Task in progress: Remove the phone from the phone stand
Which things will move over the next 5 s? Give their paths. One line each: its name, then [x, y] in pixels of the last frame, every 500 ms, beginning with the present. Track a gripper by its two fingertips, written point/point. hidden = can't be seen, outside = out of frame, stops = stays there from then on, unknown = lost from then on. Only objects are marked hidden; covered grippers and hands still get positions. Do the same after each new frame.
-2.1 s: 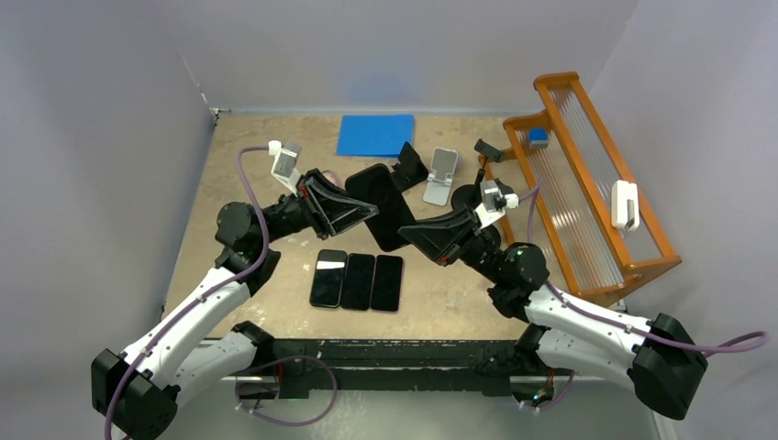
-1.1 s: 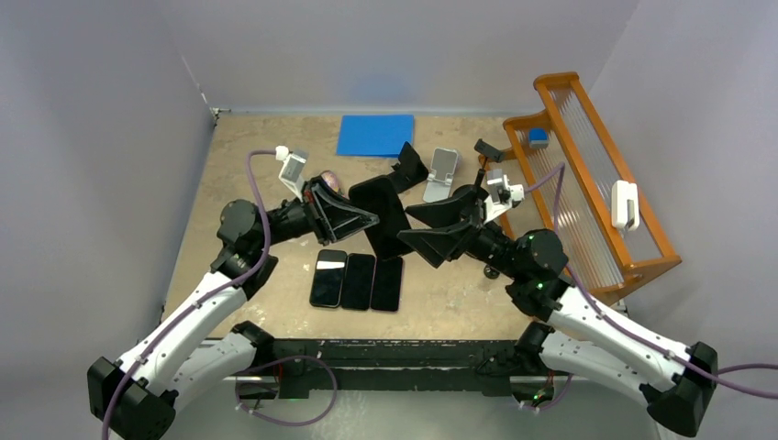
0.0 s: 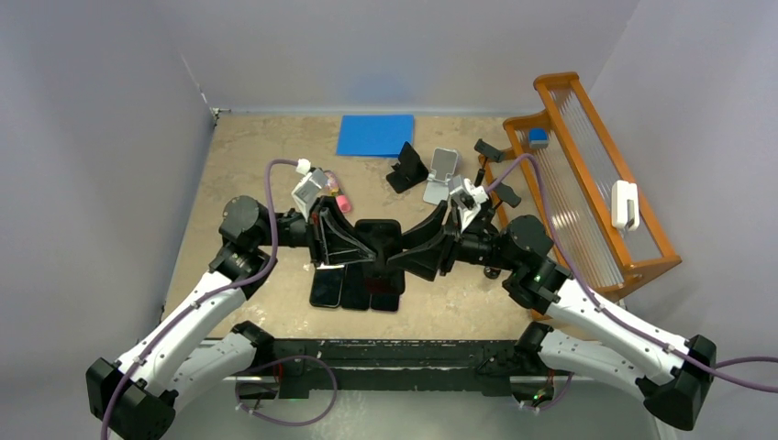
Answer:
black smartphone: [379, 256] [381, 254] [384, 255] [404, 242] [418, 249] [419, 256] [425, 256] [425, 268] [422, 270] stops
robot's left gripper: [377, 249]/[376, 253] [379, 247]/[378, 250] [372, 219]/[377, 239] [326, 188]/[349, 200] [326, 200]/[349, 210] [326, 203]/[349, 214] stops
robot's right gripper: [388, 258]/[389, 243] [385, 252]/[386, 247] [389, 250]/[390, 247] [407, 236]/[409, 235] [419, 242]/[422, 242] [421, 251]/[423, 251] [427, 251]/[430, 251] [427, 261]/[429, 262] [423, 266]/[425, 267] stops

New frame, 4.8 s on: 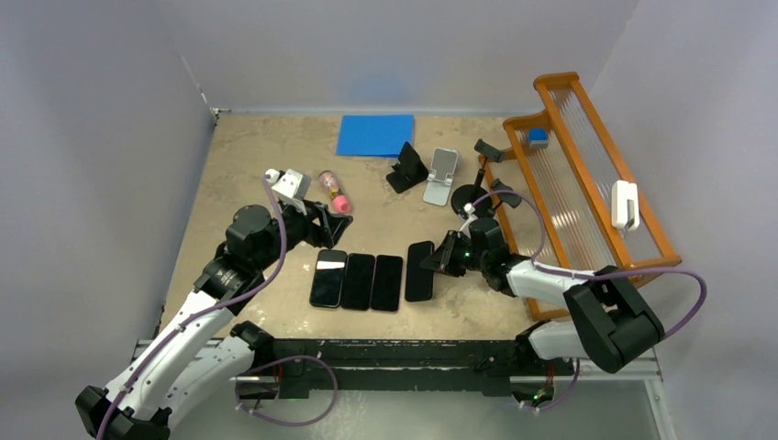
robot's right gripper: [421, 265]/[423, 266] [419, 266]/[423, 267] [420, 269]/[429, 272] [425, 268]/[435, 271] [428, 263]/[439, 265] [429, 252]/[440, 254] [419, 234]/[426, 235] [417, 232]/[424, 232] [416, 236]/[422, 236] [414, 244]/[419, 244] [414, 252]/[420, 252]

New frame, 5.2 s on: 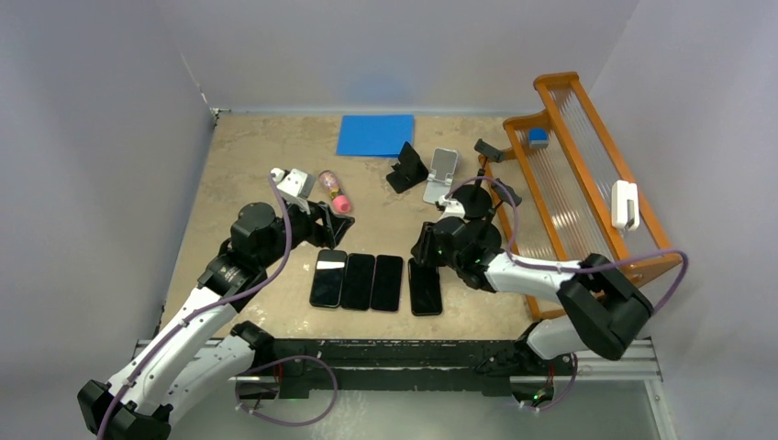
robot's left gripper: [331, 207]/[352, 218] [331, 207]/[352, 217] [330, 206]/[351, 217] [330, 206]/[352, 217] [331, 207]/[352, 218] [331, 207]/[352, 218] [332, 207]/[353, 218] [329, 207]/[352, 216] [315, 204]/[341, 200] [308, 194]/[337, 183] [311, 178]/[345, 180]
robot's right gripper: [412, 250]/[423, 250] [414, 256]/[434, 257] [421, 275]/[441, 281] [417, 275]/[435, 280] [419, 278]/[436, 284] [417, 285]/[430, 289] [422, 273]/[437, 277] [418, 207]/[435, 206] [418, 146]/[454, 151] [427, 95]/[469, 112] [498, 130]/[537, 142]

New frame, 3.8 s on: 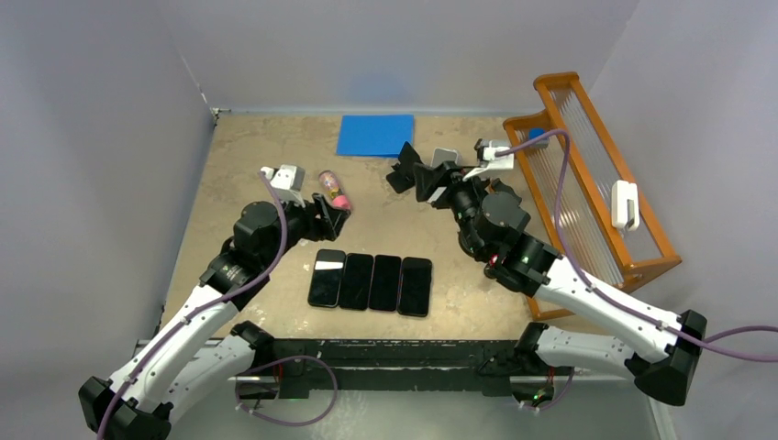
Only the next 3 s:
robot's left gripper: [324, 205]/[348, 210] [310, 206]/[336, 192] [312, 189]/[345, 188] [307, 163]/[342, 170] [305, 176]/[339, 187] [310, 177]/[343, 189] [312, 178]/[345, 191]
robot's right gripper: [416, 163]/[443, 162] [416, 108]/[457, 123] [471, 122]/[513, 134] [523, 148]/[559, 161] [507, 160]/[543, 166] [502, 169]/[537, 169] [499, 170]/[535, 169]

